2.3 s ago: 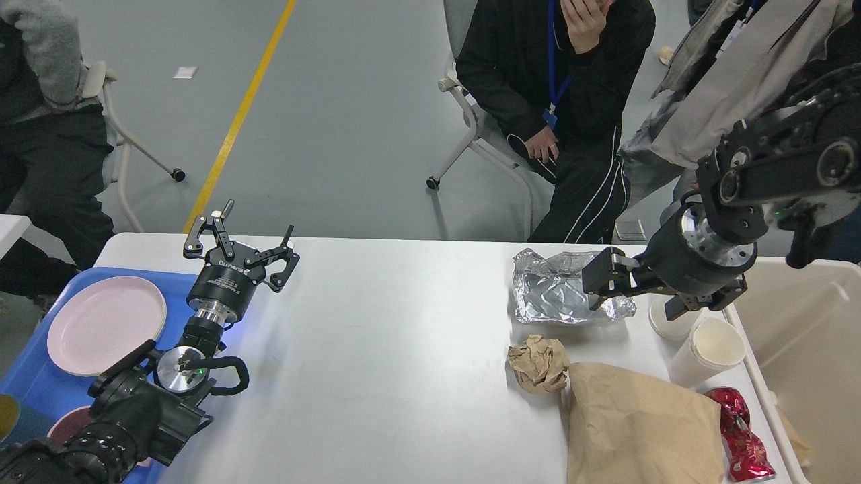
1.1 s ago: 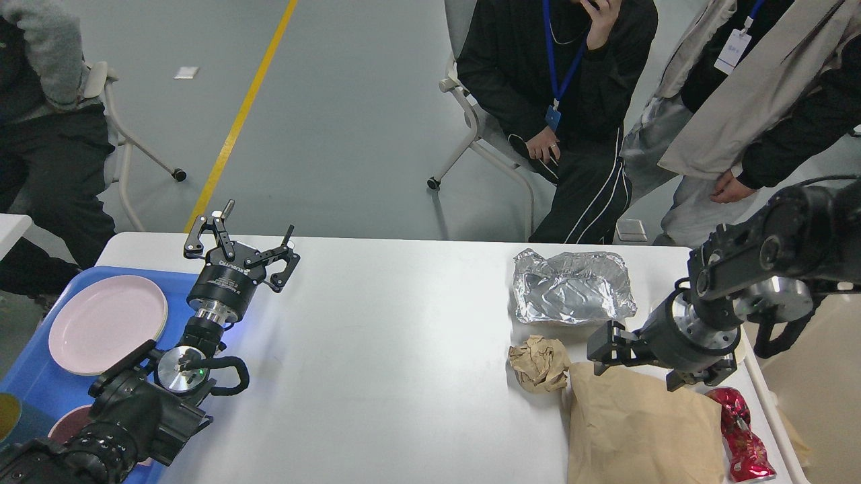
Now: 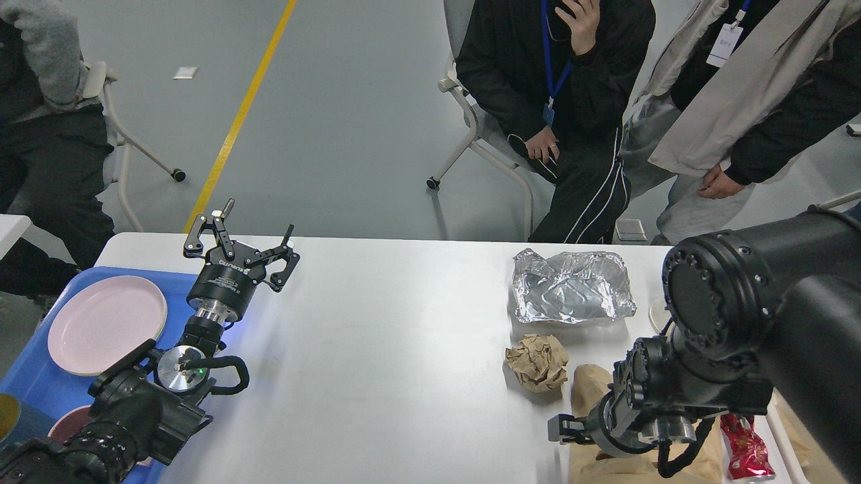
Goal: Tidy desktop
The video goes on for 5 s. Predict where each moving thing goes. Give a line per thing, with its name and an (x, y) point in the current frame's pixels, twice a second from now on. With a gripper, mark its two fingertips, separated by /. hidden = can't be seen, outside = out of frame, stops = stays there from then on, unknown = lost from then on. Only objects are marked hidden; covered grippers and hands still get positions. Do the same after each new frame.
brown paper bag: (640, 436) (632, 434) (632, 433) (638, 365) (703, 332) (796, 314) (831, 339) (792, 378) (800, 382) stops
robot's right gripper: (573, 441)/(612, 444) (591, 444)/(591, 444) (603, 442)/(603, 442) (620, 353)/(620, 353) (639, 285)/(639, 285) (810, 270)/(810, 270) (824, 326)/outside (805, 334)/outside (768, 219)/(816, 249) (587, 184)/(637, 210) (526, 266)/(576, 286)

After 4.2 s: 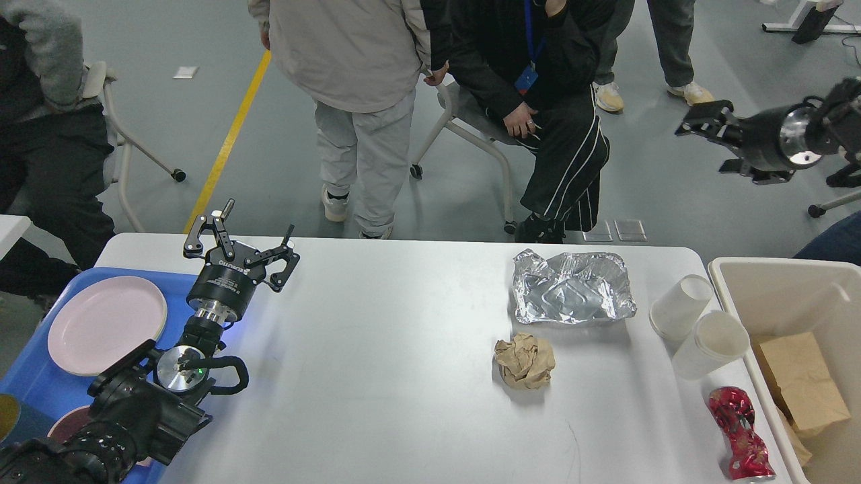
aluminum foil tray: (572, 286) (572, 286) (572, 286) (572, 286) (564, 276) (542, 243) (546, 235) (564, 244) (736, 253) (817, 343) (813, 430)
robot's right gripper: (692, 138)/(735, 171) (533, 273)/(589, 286) (535, 266)/(572, 305) (570, 299)/(591, 336) (565, 308)/(565, 308) (562, 303)/(562, 303) (525, 202)/(525, 202) (605, 251)/(605, 251) (819, 256)/(819, 256) outside (843, 320)/outside

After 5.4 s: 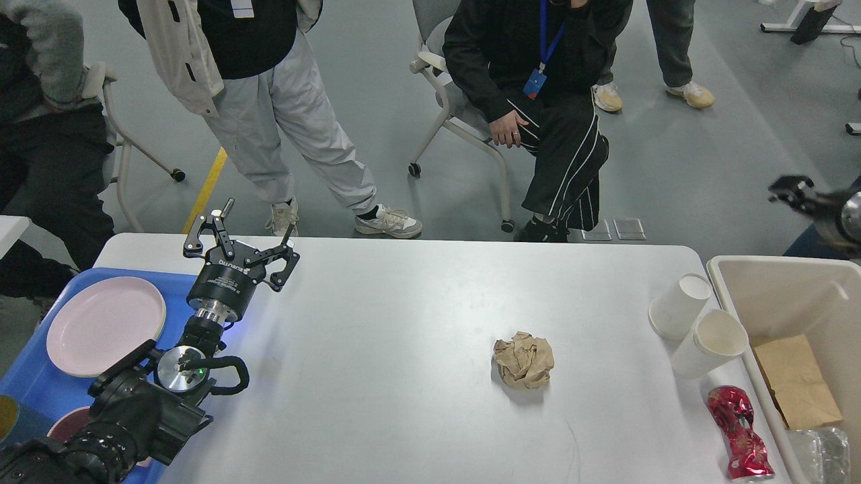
white paper cup: (710, 346) (710, 346) (710, 346) (706, 346) (695, 348) (675, 347) (668, 348) (662, 350) (651, 336) (647, 340) (648, 330)
robot's right gripper: (778, 199)/(823, 236) (565, 255)/(621, 276) (653, 309)/(713, 327) (703, 307)/(761, 333) (695, 316)/(751, 340) (670, 318)/(723, 339) (681, 331)/(734, 353) (655, 330)/(695, 365) (663, 319)/(673, 342) (652, 345)/(652, 345) (659, 316)/(659, 316)

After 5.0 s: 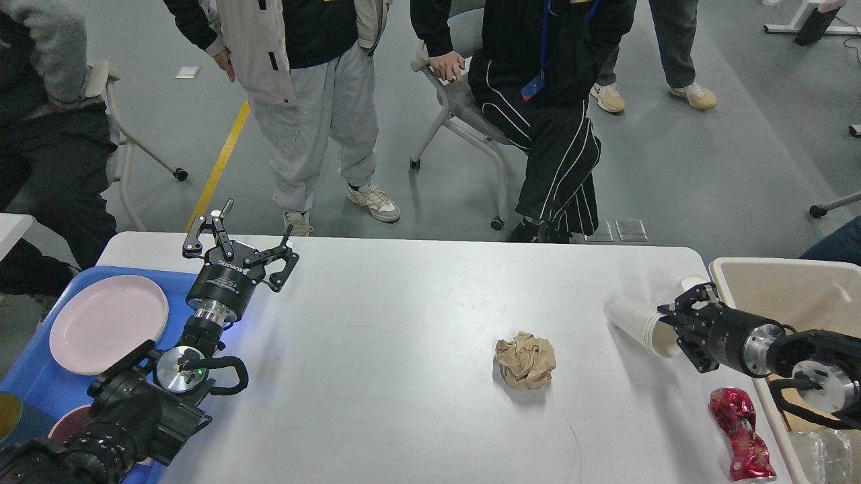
white paper cup: (643, 325) (636, 323) (629, 320) (628, 321) (627, 317) (624, 311) (622, 307) (621, 303) (618, 290) (616, 245) (616, 230)
robot's right gripper: (659, 313)/(659, 313) (664, 318)/(664, 334) (649, 302)/(650, 355) (638, 316)/(639, 358) (624, 332)/(624, 332) (627, 305)/(627, 305) (627, 294)/(624, 305) (622, 307)/(622, 307) (626, 295)/(626, 295) (632, 241)/(632, 241) (595, 223)/(595, 223)

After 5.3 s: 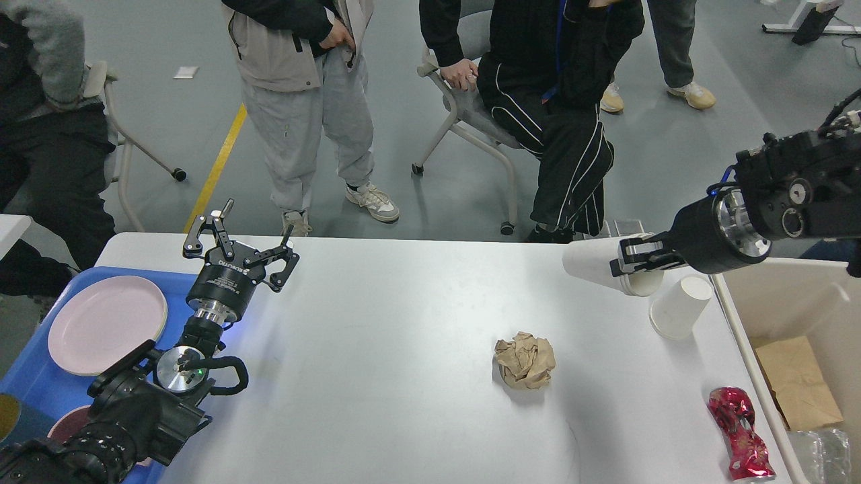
white paper cup: (612, 265) (765, 278) (826, 325) (782, 362) (769, 380) (771, 382) (771, 382) (771, 382) hidden hidden (771, 382)
crumpled brown paper ball: (525, 360) (525, 360) (525, 360) (525, 360) (525, 360) (525, 360) (525, 360) (525, 360) (530, 361) (534, 363) (539, 345)
robot's right gripper: (609, 265)/(609, 265) (773, 245)/(773, 245) (847, 332)/outside (807, 309)/outside (671, 133)/(724, 152) (493, 263)/(547, 275) (474, 317)/(526, 323) (476, 338)/(525, 343) (484, 355)/(531, 355) (522, 359)/(522, 359) (520, 347)/(520, 347)

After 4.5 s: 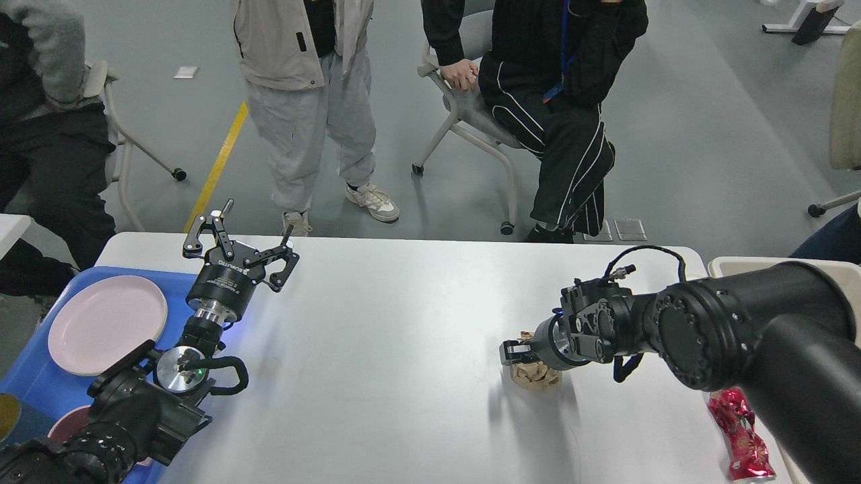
crumpled brown paper ball: (534, 364) (538, 347) (552, 292) hidden hidden hidden (810, 401) stops
robot's right gripper: (522, 359)/(522, 359) (521, 349)/(521, 349) (538, 268)/(538, 268) (593, 229)/(593, 229) outside outside (852, 286)/outside (654, 143)/(702, 172) (537, 275)/(592, 297) (699, 355)/(760, 380) (706, 410)/(762, 446)

